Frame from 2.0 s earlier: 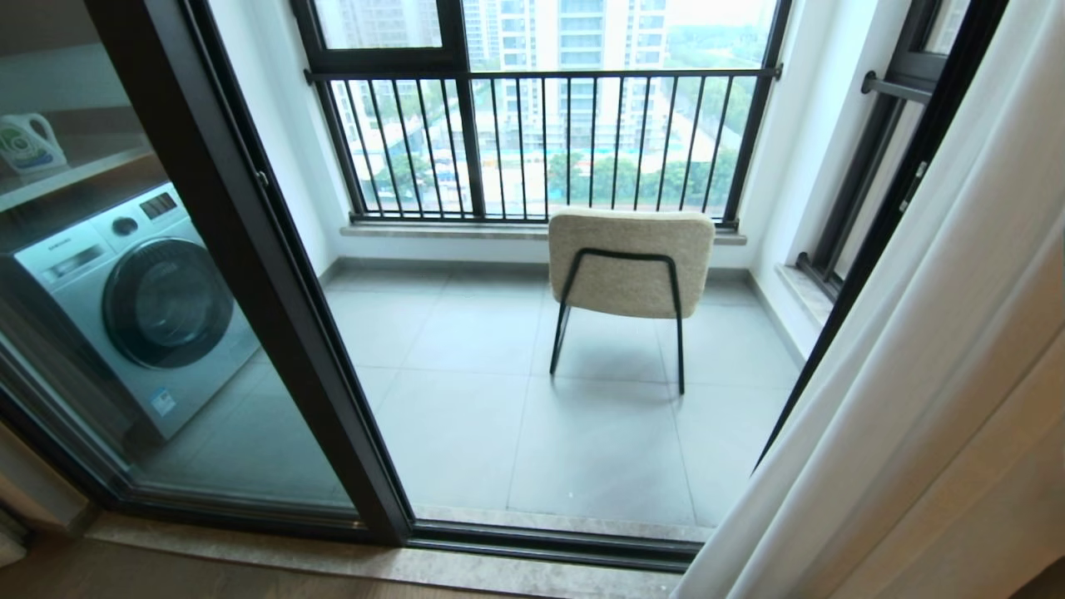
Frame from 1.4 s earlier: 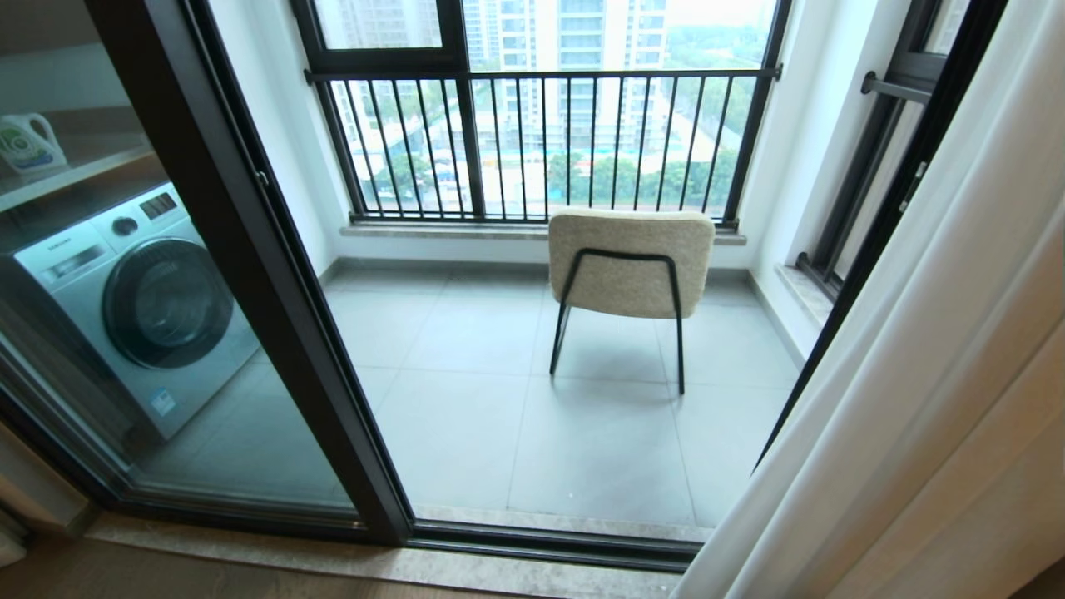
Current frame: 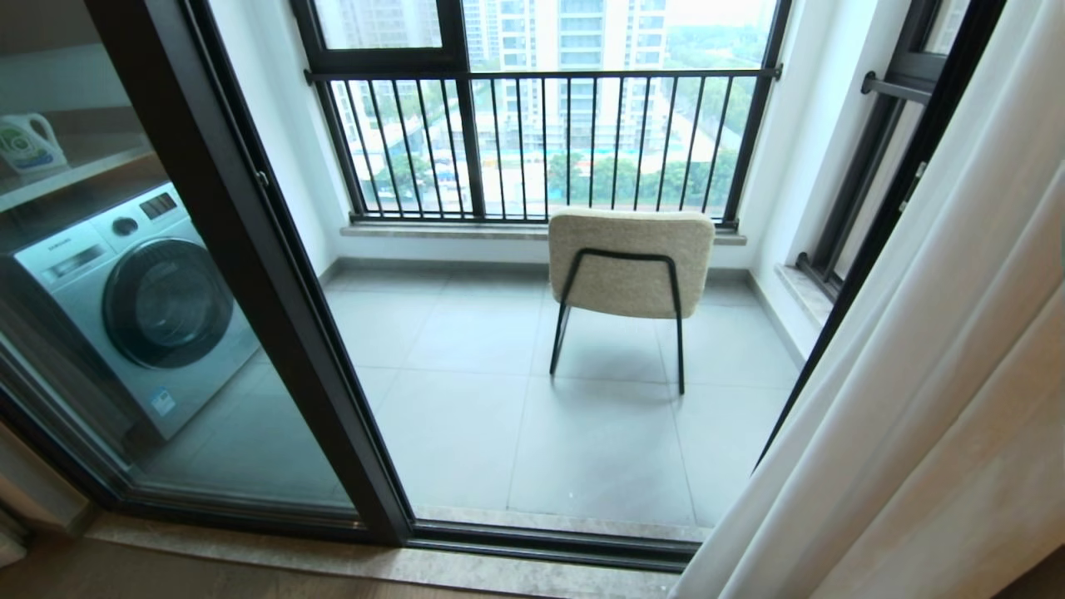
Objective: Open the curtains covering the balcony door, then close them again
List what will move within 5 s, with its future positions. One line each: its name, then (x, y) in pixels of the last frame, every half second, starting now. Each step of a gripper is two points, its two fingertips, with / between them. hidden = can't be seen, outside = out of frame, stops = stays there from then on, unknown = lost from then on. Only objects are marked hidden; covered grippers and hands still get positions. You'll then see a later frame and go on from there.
white sheer curtain: (927, 369) (925, 367) (923, 365) (922, 362) (919, 357) (917, 351) (915, 346) stops
robot's right gripper: outside outside outside outside outside outside outside outside outside outside (1056, 166)/outside

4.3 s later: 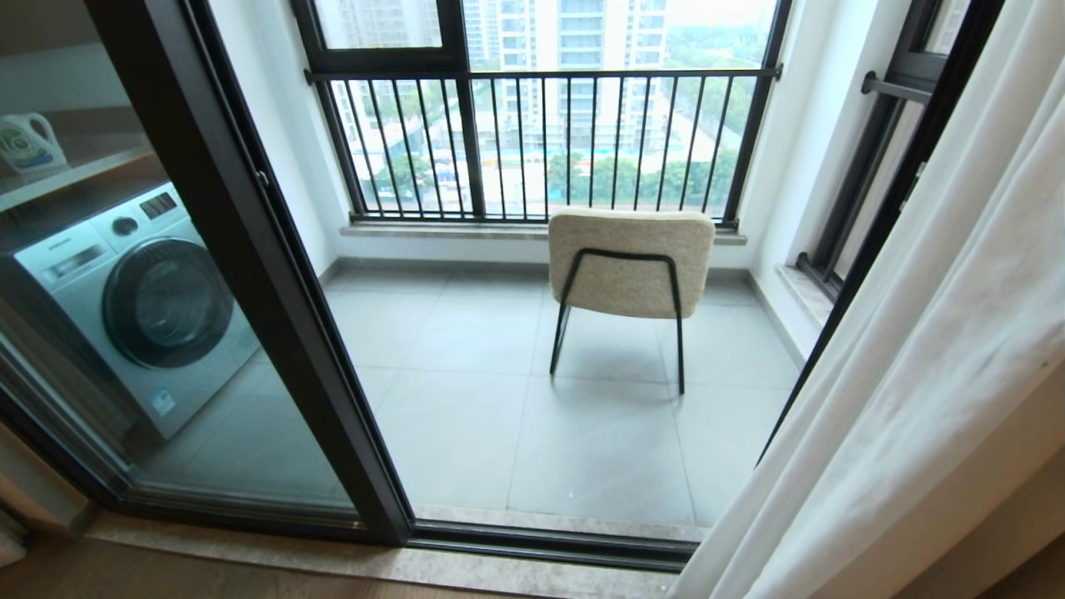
white sheer curtain: (914, 344) (914, 343) (913, 340) (909, 336) (911, 336) (912, 334) (912, 333) (912, 333) (912, 333) (934, 364) (937, 379)
robot's right gripper: outside outside (1009, 176)/outside (962, 198)/outside (981, 199)/(1063, 185) (1025, 198)/(1029, 198) stops

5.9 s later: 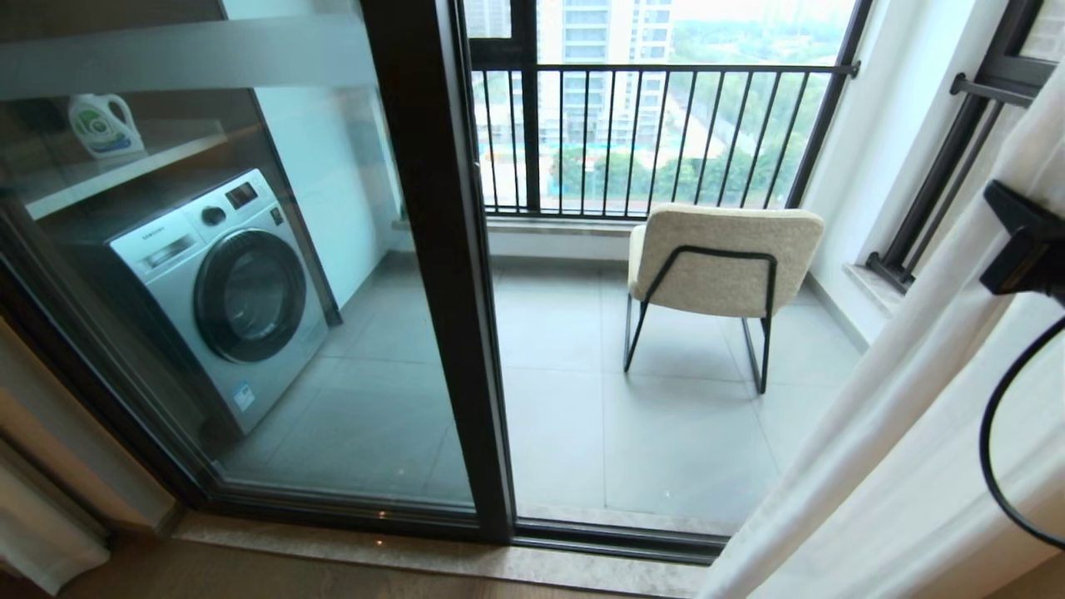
white sheer curtain: (940, 403) (937, 397) (936, 394) (935, 389) (936, 385) (936, 380) (935, 376) (932, 369) (932, 366) (925, 353) (916, 338)
robot's right gripper: (1005, 175)/(1009, 175) (987, 166)/(991, 165) (976, 165)/(980, 165) (977, 166)/(981, 165) (977, 167)/(981, 167) (978, 167)/(982, 167) (978, 170)/(982, 170) (981, 170)/(985, 170) (982, 163)/(986, 162) (958, 150)/(962, 150) (905, 150)/(908, 150)

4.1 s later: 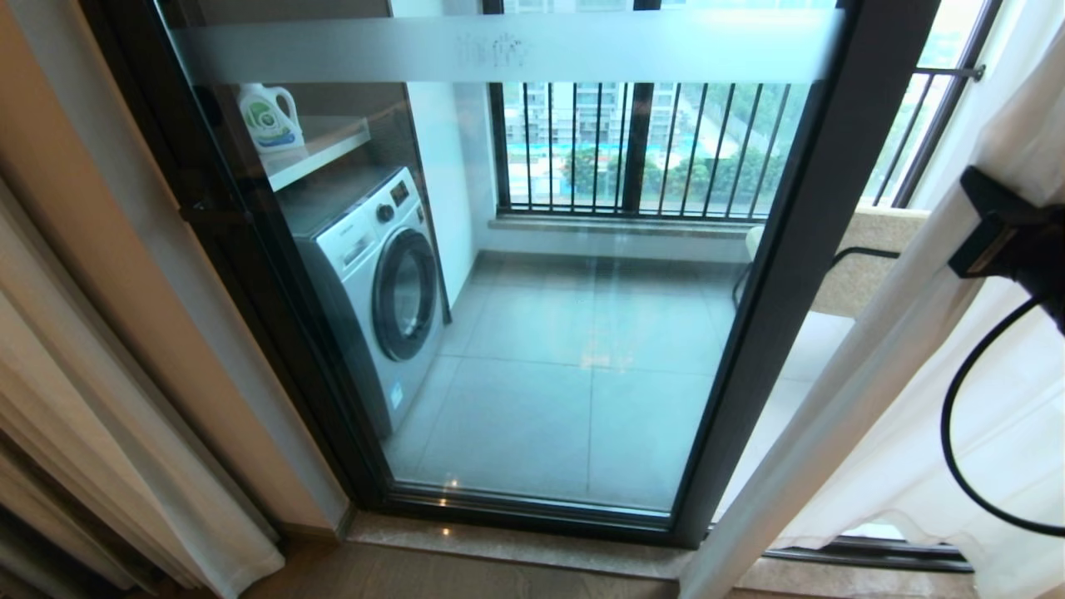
white sheer curtain: (932, 366) (924, 351) (915, 336) (896, 310) (860, 293) (854, 292) (861, 290) (866, 291) (869, 294) (877, 299) (892, 306)
robot's right gripper: (982, 160)/(986, 160) (951, 150)/(955, 149) (895, 151)/(899, 150) (793, 175)/(796, 174) (718, 167)/(721, 167) (728, 160)/(731, 160) (732, 151)/(735, 151) (726, 159)/(729, 159) (705, 170)/(739, 169) (694, 162)/(763, 161) (722, 164)/(811, 162)

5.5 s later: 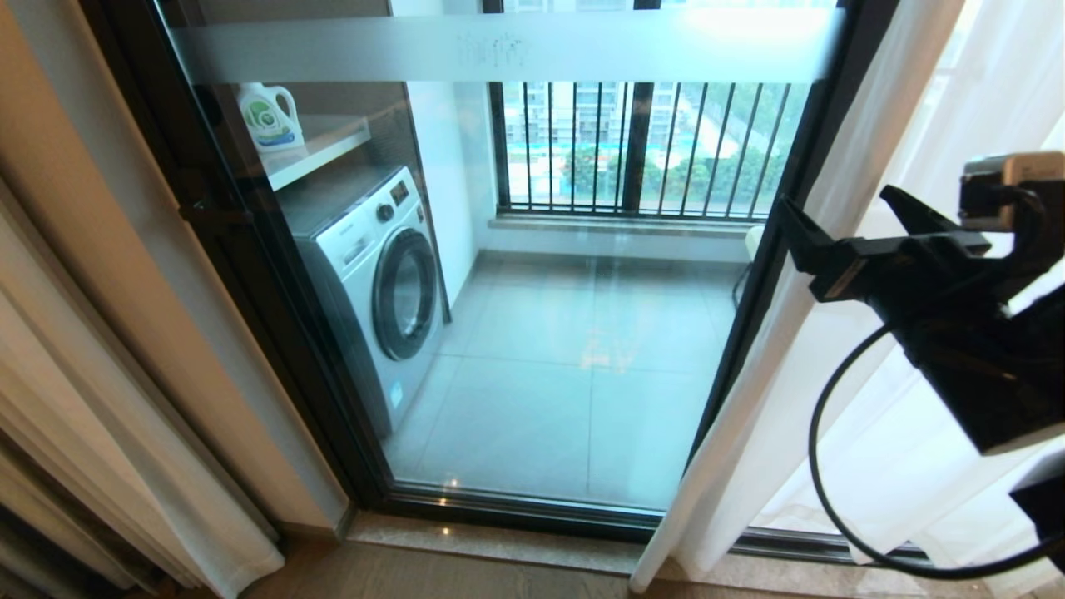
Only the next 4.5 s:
white sheer curtain: (907, 313) (911, 316) (911, 316) (909, 316) (909, 316) (909, 316) (909, 314) (911, 313) (924, 322) (940, 336)
robot's right gripper: (792, 184)/(902, 180) (907, 215)/(1034, 212) outside outside outside outside stops

